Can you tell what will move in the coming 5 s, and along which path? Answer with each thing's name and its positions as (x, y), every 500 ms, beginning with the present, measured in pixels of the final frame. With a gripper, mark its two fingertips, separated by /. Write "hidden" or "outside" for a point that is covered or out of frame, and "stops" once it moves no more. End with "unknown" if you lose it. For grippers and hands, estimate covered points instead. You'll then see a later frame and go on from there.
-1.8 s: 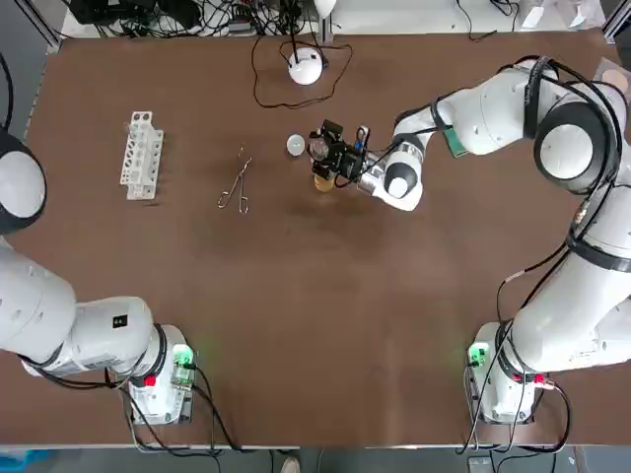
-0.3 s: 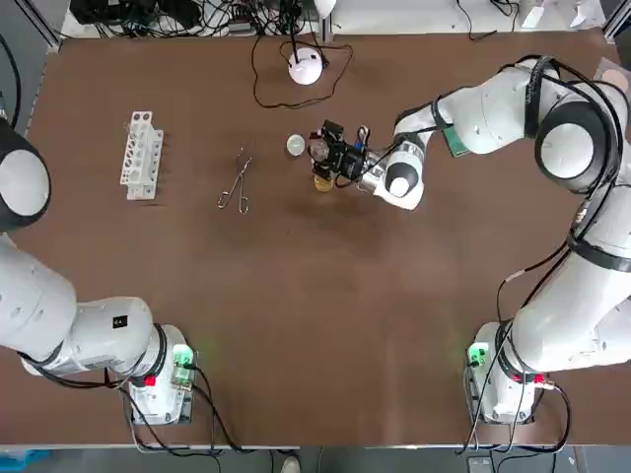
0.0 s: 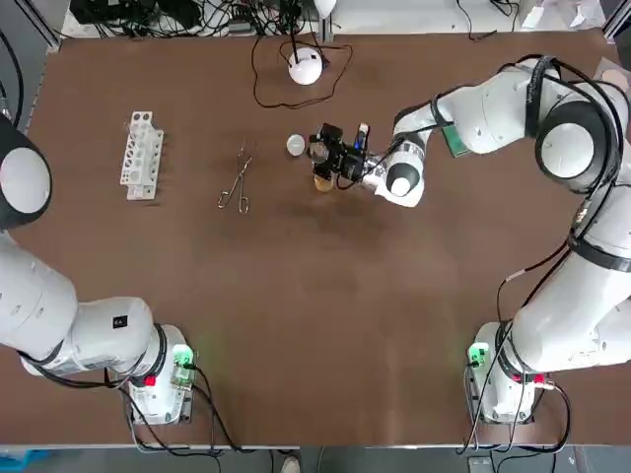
empty clear glass beaker: (318, 152) (322, 147) (329, 133) (345, 122) (367, 122) (402, 133) (437, 145) (460, 155) (475, 162) (482, 170) (483, 177)
right gripper: (312, 139)/(309, 161) (314, 139)/(314, 153) (319, 134)/(318, 141) (335, 125)/(334, 130) (358, 127)/(357, 131) (393, 138)/(393, 143) (427, 150)/(428, 157) (450, 158)/(451, 168) (464, 164)/(467, 176) (471, 170)/(474, 183) (472, 177)/(475, 190)

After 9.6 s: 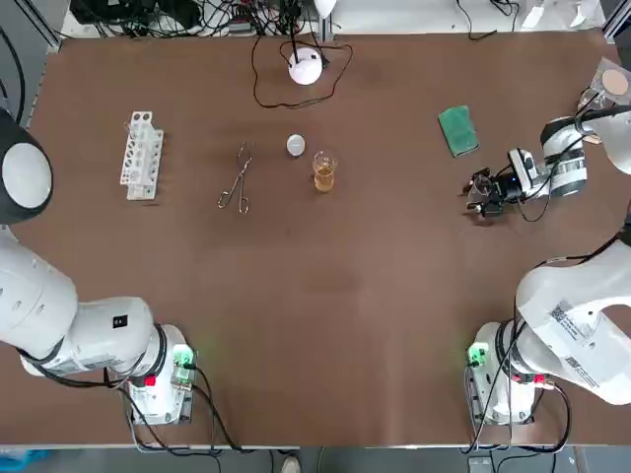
right gripper: (462, 190)/(469, 209) (462, 189)/(470, 210) (462, 187)/(471, 210) (461, 185)/(472, 211) (465, 182)/(476, 209) (467, 178)/(479, 207) (469, 175)/(482, 203) (476, 163)/(490, 190) (480, 137)/(493, 159) (476, 107)/(487, 122) (480, 80)/(486, 89)

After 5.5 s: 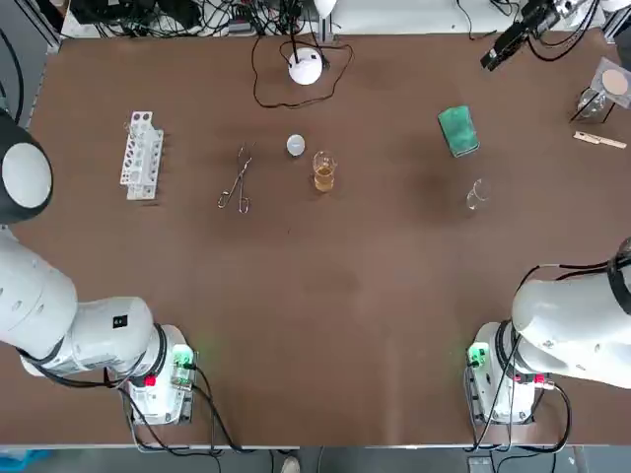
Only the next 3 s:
right gripper: (481, 62)/(490, 69) (484, 61)/(504, 64) (488, 54)/(516, 56) (494, 47)/(525, 49) (501, 40)/(534, 42) (517, 25)/(552, 26) (540, 4)/(578, 4)

